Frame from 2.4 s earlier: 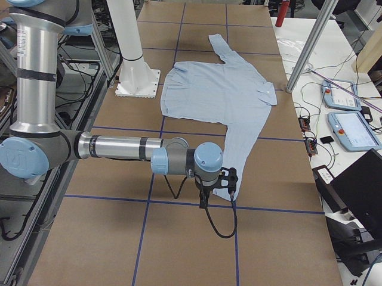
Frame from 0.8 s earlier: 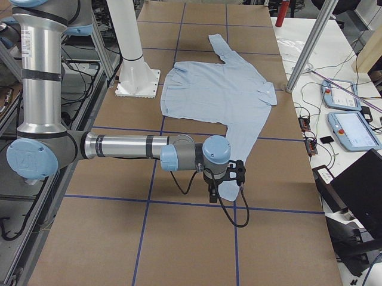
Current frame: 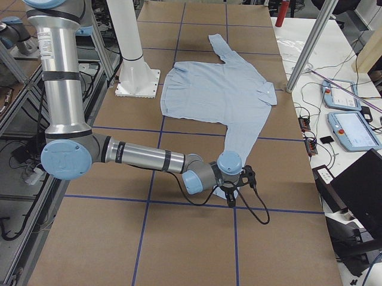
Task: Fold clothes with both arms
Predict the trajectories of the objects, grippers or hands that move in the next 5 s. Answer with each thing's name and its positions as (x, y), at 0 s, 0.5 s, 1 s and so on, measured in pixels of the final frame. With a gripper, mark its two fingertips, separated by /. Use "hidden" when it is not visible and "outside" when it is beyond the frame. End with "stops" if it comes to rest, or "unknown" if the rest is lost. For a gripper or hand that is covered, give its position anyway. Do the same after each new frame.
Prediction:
robot's right gripper: (224, 184)/(228, 203) (230, 184)/(236, 202) (230, 188)/(237, 204) (231, 190)/(236, 204) (230, 192)/(235, 204) (230, 194)/(233, 202) (232, 196)/(232, 197) (235, 187)/(235, 187) (238, 167)/(238, 167) (228, 132)/(228, 132) (230, 105)/(230, 105)

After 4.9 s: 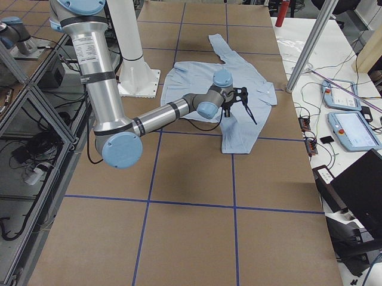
robot's left gripper: outside/(225, 3) outside/(225, 4) outside/(225, 5) (227, 0)/(224, 5) (228, 0)/(225, 5) outside/(225, 4) outside/(225, 4) (228, 5)/(228, 9) (221, 21)/(223, 24) (213, 28)/(216, 32) (213, 31)/(216, 34)
robot's right gripper: (228, 111)/(228, 111) (237, 88)/(237, 88) (243, 73)/(243, 73) (243, 67)/(243, 67) (242, 67)/(242, 67) (243, 66)/(243, 67) (243, 61)/(245, 69) (243, 60)/(245, 70) (244, 65)/(246, 76) (243, 70)/(245, 81) (242, 71)/(244, 82)

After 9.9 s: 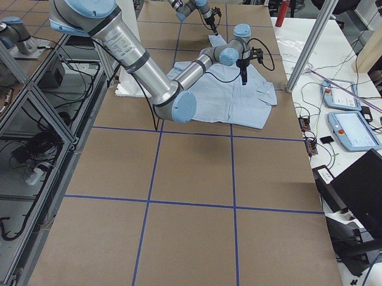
robot's left gripper: (216, 34)/(217, 36) (216, 34)/(217, 36) (216, 35)/(217, 36) (217, 35)/(217, 35) (218, 32)/(218, 32) (224, 32)/(224, 32) (233, 37)/(233, 37) (240, 48)/(240, 48) (242, 55)/(242, 55) (241, 56)/(241, 56) (239, 68)/(239, 68)
robot's right gripper: (242, 74)/(244, 85) (242, 74)/(244, 85) (242, 74)/(244, 85) (242, 74)/(244, 85) (241, 76)/(243, 87) (239, 87)/(241, 98) (235, 98)/(238, 110) (228, 111)/(231, 124) (225, 118)/(228, 131) stops

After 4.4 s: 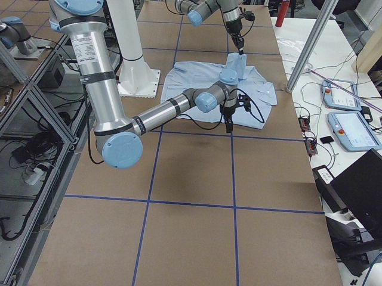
robot's left gripper: (241, 55)/(241, 55) (239, 66)/(239, 66) (236, 82)/(236, 82) (227, 91)/(227, 91) (224, 87)/(227, 90) (221, 75)/(222, 79) (214, 55)/(213, 60) (210, 49)/(209, 53) stops
robot's right gripper: (225, 119)/(228, 132) (225, 120)/(228, 133) (225, 120)/(228, 133) (226, 119)/(228, 132) (226, 118)/(229, 131) (220, 112)/(221, 125) (199, 105)/(199, 117) (180, 102)/(179, 114) (172, 105)/(170, 116) (171, 109)/(168, 119) (171, 112)/(167, 119)

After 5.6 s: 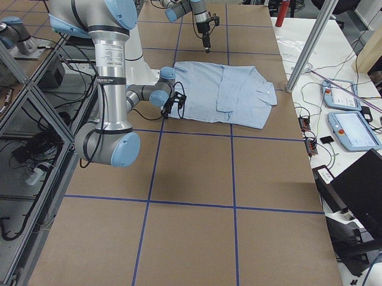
robot's left gripper: (210, 49)/(208, 53) (210, 49)/(208, 53) (210, 49)/(208, 53) (210, 49)/(208, 53) (205, 50)/(204, 55) (192, 53)/(191, 59) (184, 56)/(183, 62) (181, 58)/(180, 63) (179, 59)/(179, 64) stops
robot's right gripper: (168, 113)/(166, 118) (167, 114)/(165, 119) (166, 114)/(164, 118) (165, 115)/(165, 115) (165, 113)/(165, 113) (166, 112)/(166, 112) (168, 110)/(168, 110) (171, 110)/(171, 110) stops

